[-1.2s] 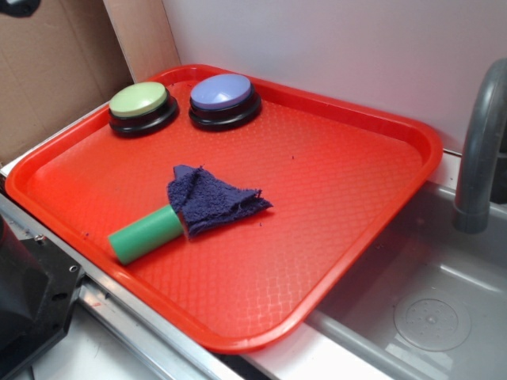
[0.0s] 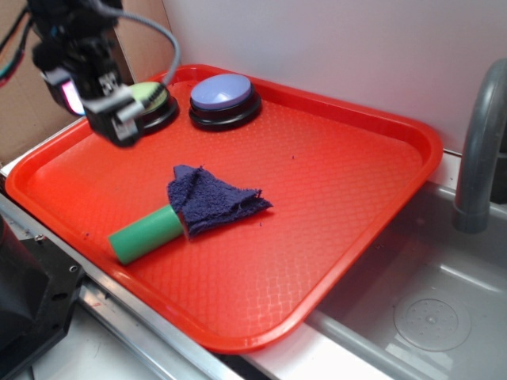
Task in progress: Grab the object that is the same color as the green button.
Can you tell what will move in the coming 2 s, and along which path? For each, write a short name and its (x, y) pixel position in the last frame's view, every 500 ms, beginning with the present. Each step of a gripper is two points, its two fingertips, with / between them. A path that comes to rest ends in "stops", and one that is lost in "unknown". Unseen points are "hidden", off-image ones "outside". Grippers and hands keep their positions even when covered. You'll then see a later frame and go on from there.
green cylinder: (147, 234) (147, 234) (146, 234) (144, 229) (141, 215)
robot's right gripper: (97, 121)/(134, 142) (133, 187)/(171, 217) (144, 218)/(179, 250) (147, 229)/(176, 254) (141, 182)/(170, 201)

